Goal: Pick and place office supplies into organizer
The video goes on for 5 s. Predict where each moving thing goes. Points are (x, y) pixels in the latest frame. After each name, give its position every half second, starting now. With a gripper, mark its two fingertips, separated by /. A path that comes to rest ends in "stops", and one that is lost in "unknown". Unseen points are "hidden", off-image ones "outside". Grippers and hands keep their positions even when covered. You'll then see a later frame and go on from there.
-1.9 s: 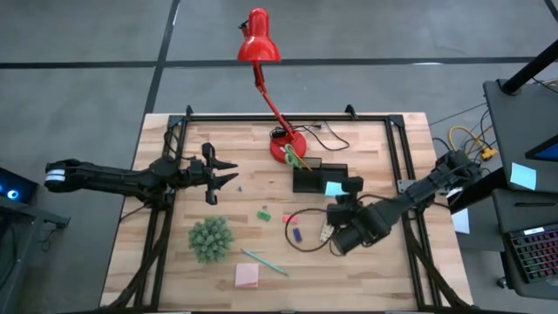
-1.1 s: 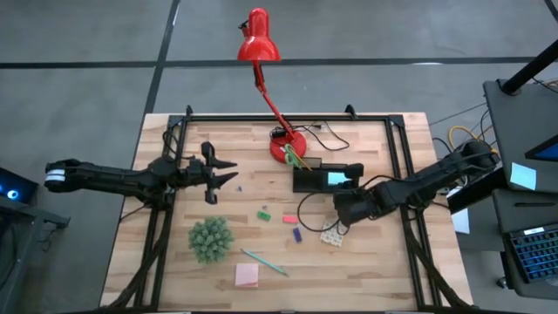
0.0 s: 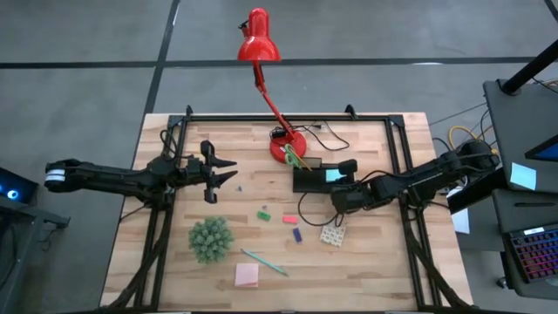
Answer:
robot's right gripper: (336, 180)/(336, 180) (336, 182)/(335, 178) (323, 191)/(324, 184) (333, 225)/(334, 219) (337, 231)/(338, 223) (338, 229)/(339, 219) (338, 232)/(338, 225) (340, 228)/(340, 228) (337, 229)/(337, 229) (334, 224)/(334, 224) (334, 208)/(334, 208)

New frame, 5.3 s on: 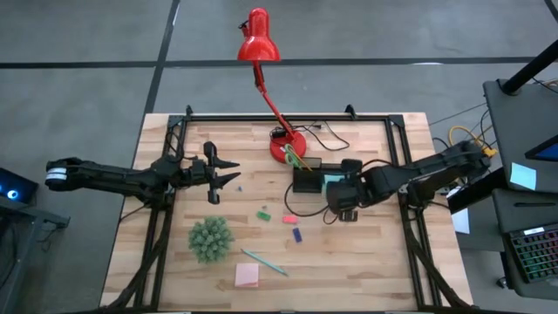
robot's right gripper: (338, 189)/(338, 189) (341, 172)/(341, 172) (339, 171)/(339, 171) (337, 172)/(337, 172) (336, 171)/(336, 171) (336, 173)/(336, 172) (331, 171)/(331, 167) (326, 176)/(328, 170) (324, 193)/(326, 187) (309, 206)/(311, 201) (298, 221)/(302, 214)

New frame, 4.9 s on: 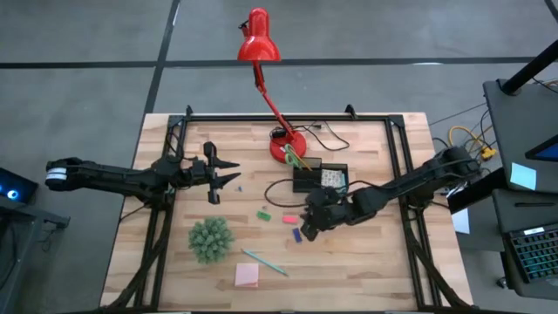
robot's right gripper: (300, 215)/(304, 210) (297, 229)/(305, 220) (297, 235)/(305, 229) (294, 236)/(302, 230) (293, 239)/(302, 233) (296, 240)/(303, 235) (300, 242)/(302, 240) (301, 243)/(303, 241) (297, 243)/(299, 241) (299, 234)/(301, 233) (298, 211)/(300, 209)

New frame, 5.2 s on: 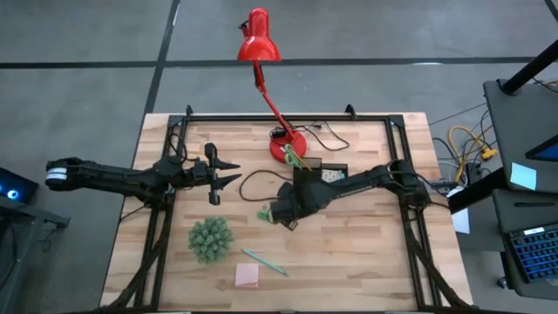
robot's right gripper: (298, 202)/(300, 200) (300, 187)/(301, 185) (299, 183)/(300, 181) (303, 183)/(304, 181) (302, 182)/(302, 180) (302, 182)/(302, 180) (301, 185)/(301, 181) (301, 187)/(301, 179) (295, 187)/(297, 179) (289, 215)/(291, 204) (288, 226)/(289, 215)

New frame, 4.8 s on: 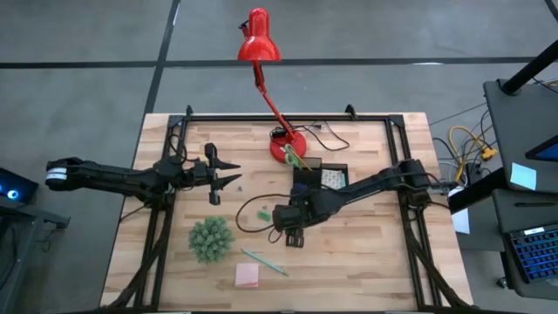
robot's right gripper: (287, 225)/(289, 213) (288, 225)/(290, 214) (290, 222)/(292, 211) (292, 224)/(293, 214) (293, 222)/(294, 218) (294, 222)/(294, 219) (295, 221)/(295, 218) (300, 201)/(301, 198) (304, 187)/(304, 184) stops

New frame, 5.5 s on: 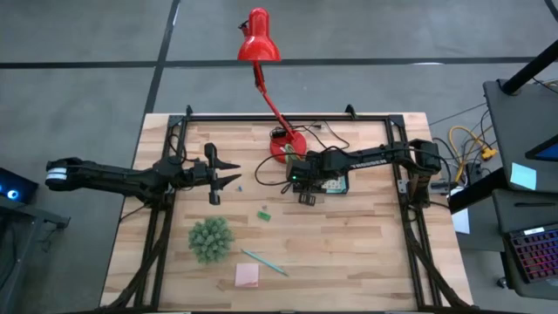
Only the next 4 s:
robot's left gripper: (240, 167)/(241, 174) (240, 167)/(241, 174) (240, 167)/(241, 174) (240, 167)/(241, 174) (240, 166)/(241, 173) (246, 168)/(247, 175) (246, 169)/(247, 175) (244, 180)/(245, 188) (242, 182)/(243, 192)
robot's right gripper: (303, 183)/(304, 180) (303, 185)/(305, 178) (295, 182)/(297, 176) (311, 188)/(312, 182) (350, 170)/(352, 164) (364, 164)/(366, 158) stops

